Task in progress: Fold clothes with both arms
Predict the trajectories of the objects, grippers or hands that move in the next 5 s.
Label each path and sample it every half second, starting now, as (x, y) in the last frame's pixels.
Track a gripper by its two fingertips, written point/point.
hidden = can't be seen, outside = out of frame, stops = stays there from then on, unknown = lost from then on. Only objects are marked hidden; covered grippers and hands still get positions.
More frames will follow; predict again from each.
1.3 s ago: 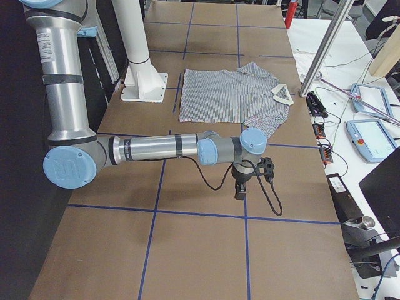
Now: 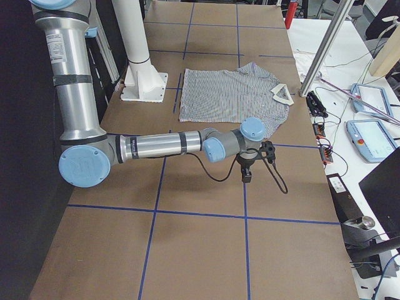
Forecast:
robot's right gripper: (241, 162)/(244, 180) (260, 136)/(263, 152) (272, 124)/(272, 137) (271, 129)/(269, 141) (268, 133)/(267, 143) (267, 136)/(267, 141) (268, 130)/(268, 130) (267, 113)/(267, 113) (269, 105)/(269, 105) (265, 104)/(264, 107) (265, 93)/(264, 104)

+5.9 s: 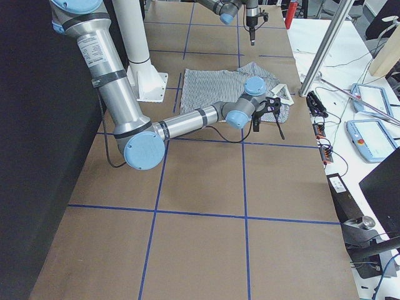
robot's left gripper: (252, 43)/(253, 47) (256, 55)/(256, 61) (254, 59)/(254, 64) (253, 61)/(253, 66) (252, 63)/(253, 65) (256, 65)/(256, 65) (257, 70)/(257, 70) (259, 74)/(259, 75) (256, 75)/(256, 77) (237, 68)/(237, 70) (227, 64)/(227, 66)
robot's right gripper: (258, 114)/(257, 130) (256, 119)/(255, 135) (257, 117)/(256, 133) (257, 115)/(256, 131) (257, 115)/(256, 131) (257, 115)/(256, 131) (258, 113)/(257, 129) (258, 114)/(257, 130) (257, 112)/(256, 128) (244, 105)/(239, 120) (210, 94)/(203, 105)

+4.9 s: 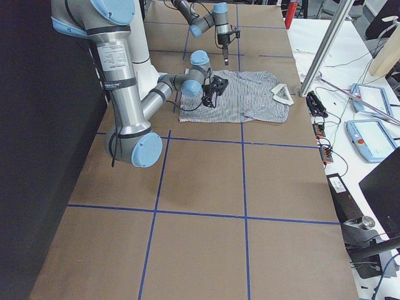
robot's left gripper: (227, 64)/(227, 67) (227, 63)/(227, 65) (227, 63)/(227, 65) (227, 63)/(227, 65) (227, 63)/(227, 65) (227, 62)/(227, 64) (223, 58)/(224, 59) (204, 56)/(206, 59) (189, 64)/(190, 68) (185, 67)/(186, 71) (185, 69)/(186, 73)
robot's right gripper: (218, 96)/(211, 107) (191, 101)/(184, 109) (185, 111)/(177, 119) (184, 115)/(177, 122) (184, 118)/(177, 123) (181, 120)/(180, 121) (181, 115)/(180, 115) stops

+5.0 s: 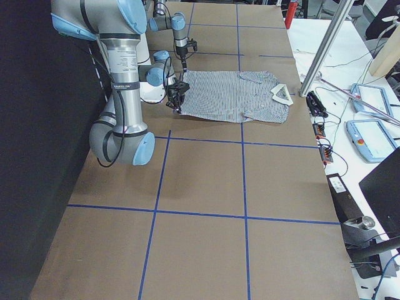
striped polo shirt: (234, 96) (234, 96) (232, 95) (229, 94) (226, 94) (232, 94) (238, 95) (243, 96) (247, 96) stops
robot's left gripper: (185, 70)/(186, 73) (185, 72)/(186, 72) (186, 66)/(186, 67) (184, 56)/(184, 56) (184, 53)/(184, 53) (209, 57)/(209, 57) (239, 59)/(239, 59) (254, 62)/(254, 62) (259, 66)/(259, 66) stops
robot's right gripper: (180, 113)/(180, 113) (180, 113)/(180, 113) (179, 112)/(179, 112) (171, 106)/(171, 106) (172, 101)/(171, 101) (199, 101)/(199, 101) (233, 107)/(233, 108) (256, 115)/(256, 115) (264, 119)/(264, 120) (266, 118)/(264, 120) (265, 110)/(262, 115)

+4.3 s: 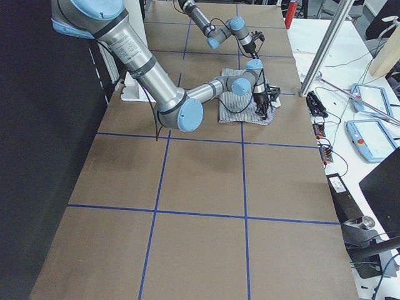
robot's right gripper: (265, 118)/(264, 120) (266, 114)/(264, 118) (253, 110)/(249, 117) (235, 112)/(229, 119) (230, 113)/(223, 120) (228, 116)/(221, 122) (224, 116)/(217, 123) (221, 118)/(215, 123) (219, 119)/(217, 121) (218, 119)/(218, 119) (216, 117)/(216, 117)

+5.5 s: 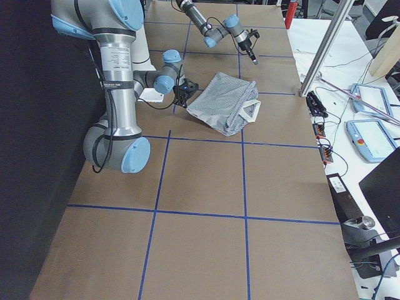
striped polo shirt: (225, 103) (202, 107) (191, 109) (191, 109) (191, 109) (191, 109) (191, 109) (196, 106) (205, 98) (214, 91) (221, 87)
robot's left gripper: (256, 65)/(257, 65) (252, 65)/(252, 66) (233, 60)/(233, 61) (207, 67)/(208, 69) (200, 74)/(201, 77) (199, 76)/(200, 80) (200, 78)/(200, 80) (203, 75)/(203, 75) (216, 67)/(216, 67) (246, 65)/(246, 65) (260, 60)/(260, 62)
robot's right gripper: (185, 108)/(185, 108) (147, 105)/(147, 105) (155, 103)/(149, 109) (186, 88)/(176, 98) (203, 88)/(193, 98) (206, 89)/(196, 99) stops

